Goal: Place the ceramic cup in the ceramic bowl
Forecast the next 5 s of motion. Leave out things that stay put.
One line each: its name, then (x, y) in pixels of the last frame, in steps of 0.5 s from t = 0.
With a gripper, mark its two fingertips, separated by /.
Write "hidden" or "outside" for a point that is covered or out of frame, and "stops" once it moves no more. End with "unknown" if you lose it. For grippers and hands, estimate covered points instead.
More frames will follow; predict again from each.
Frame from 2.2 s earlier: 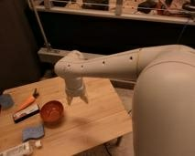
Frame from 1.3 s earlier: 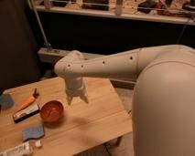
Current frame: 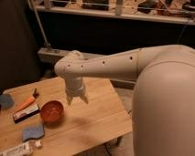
robot's right gripper: (68, 104)/(87, 101) (68, 104)/(87, 101) (68, 104)/(87, 101) (68, 104)/(87, 101) (67, 100)/(85, 98) (54, 92)/(72, 87) (32, 86)/(50, 79) (13, 86)/(32, 78) (2, 89)/(21, 80) (2, 89)/(22, 80) outside/(14, 83)

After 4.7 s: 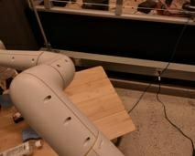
blue-gray ceramic cup: (5, 101) (5, 101) (5, 101) (5, 101) hidden (5, 102) (4, 100) (6, 86) (12, 84) (28, 99) (40, 108)
robot's right gripper: (0, 90)/(20, 80) outside/(13, 84) outside/(12, 87) outside/(10, 92) outside/(14, 89) (2, 105)/(11, 97) (7, 92)/(8, 91) (14, 74)/(15, 73) (17, 83)/(18, 82) (40, 102)/(41, 100) (43, 106)/(44, 105)

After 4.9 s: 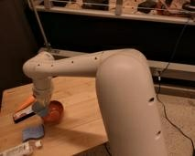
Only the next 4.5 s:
blue-gray ceramic cup: (41, 108) (39, 109) (46, 107) (49, 109) (50, 113) (50, 113) (53, 112) (57, 108) stops
red-brown ceramic bowl: (52, 112) (52, 112) (52, 112) (52, 112) (52, 112) (52, 112) (54, 111) (57, 109) stops
robot's right gripper: (44, 105)/(45, 104) (43, 105)/(44, 104) (51, 102)/(52, 101) (52, 108)/(53, 107) (52, 112)/(56, 108) (47, 116)/(60, 104) (46, 115)/(62, 102) (47, 107)/(64, 94) (55, 94)/(73, 85) (59, 94)/(77, 84)

